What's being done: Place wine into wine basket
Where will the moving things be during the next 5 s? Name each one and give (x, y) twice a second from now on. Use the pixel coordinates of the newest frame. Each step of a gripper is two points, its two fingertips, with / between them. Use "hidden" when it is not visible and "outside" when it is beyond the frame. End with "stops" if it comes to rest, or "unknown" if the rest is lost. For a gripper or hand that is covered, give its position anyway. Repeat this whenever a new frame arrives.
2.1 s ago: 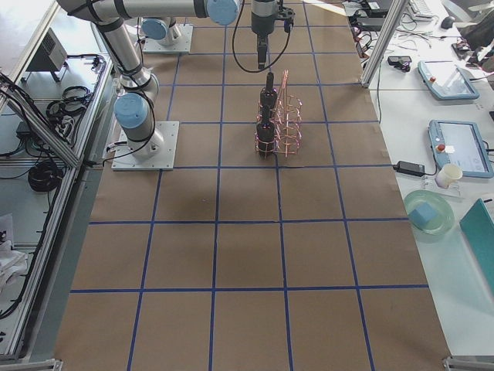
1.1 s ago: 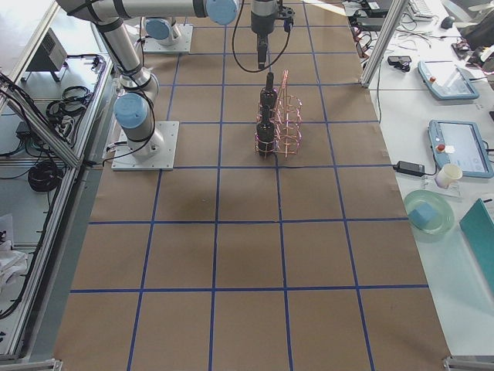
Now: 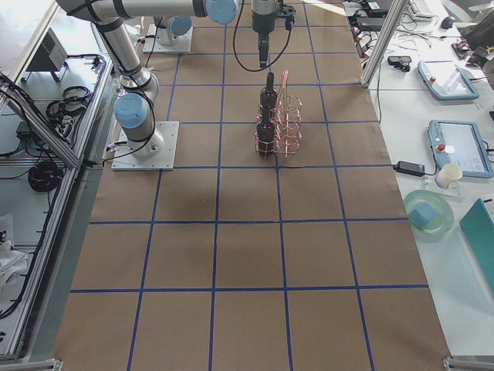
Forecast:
dark wine bottle: hidden hidden hidden hidden hidden hidden hidden hidden (233, 27) (233, 32) (234, 39)
robot's left gripper: outside outside outside outside outside outside outside outside outside (234, 9)/(236, 12) (234, 15)/(236, 18)

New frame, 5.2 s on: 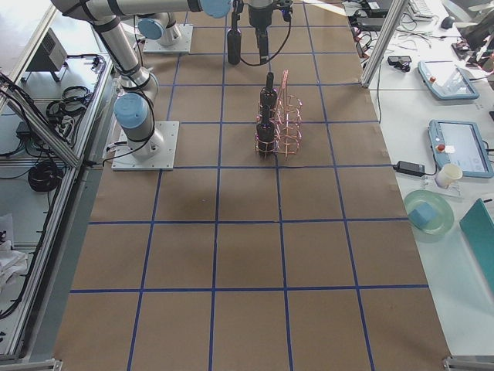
robot's left gripper: (234, 16)/(236, 20) (235, 17)/(236, 20) (234, 17)/(236, 21) (240, 4)/(244, 12) outside outside outside outside stops
robot's right gripper: (260, 49)/(263, 65) (260, 49)/(262, 65) (259, 49)/(261, 65) (257, 48)/(259, 64) (252, 35)/(253, 50) (242, 22)/(241, 35) (237, 18)/(235, 30) (235, 15)/(232, 27) (233, 13)/(229, 25) (234, 15)/(230, 27) (231, 21)/(228, 31)

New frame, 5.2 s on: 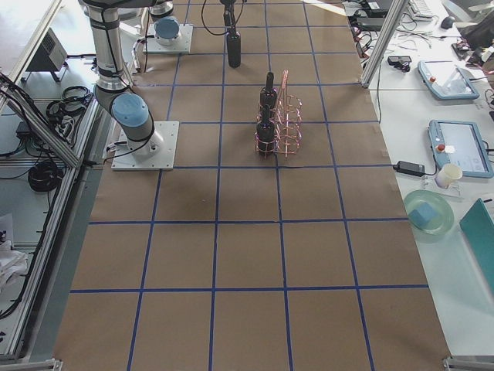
dark wine bottle: (234, 46) (234, 46) (233, 44) (233, 43) (233, 53) (234, 69) (238, 82) (252, 89) (265, 96) (268, 104) (268, 112)
robot's right gripper: (230, 22)/(228, 31) (230, 25)/(229, 30) (232, 22)/(231, 26) (234, 17)/(234, 21) (226, 26)/(227, 30) (225, 42)/(227, 47) (242, 57)/(245, 63) (261, 66)/(264, 71) (267, 73)/(270, 79) (267, 77)/(270, 83) (269, 89)/(272, 94)

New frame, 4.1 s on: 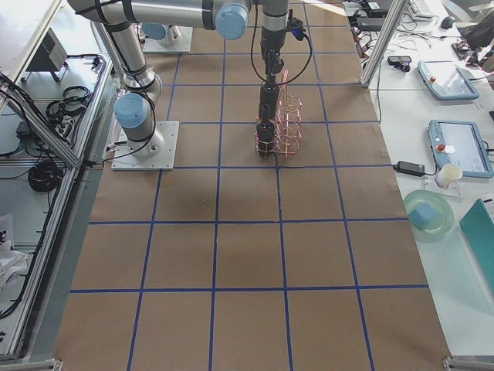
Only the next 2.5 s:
dark wine bottle: (269, 97) (268, 106) (268, 114) (268, 117) stops
robot's right gripper: (267, 75)/(270, 80) (267, 79)/(271, 84) (268, 91)/(271, 96) (268, 95)/(271, 101) (269, 65)/(277, 81) (256, 38)/(261, 52)

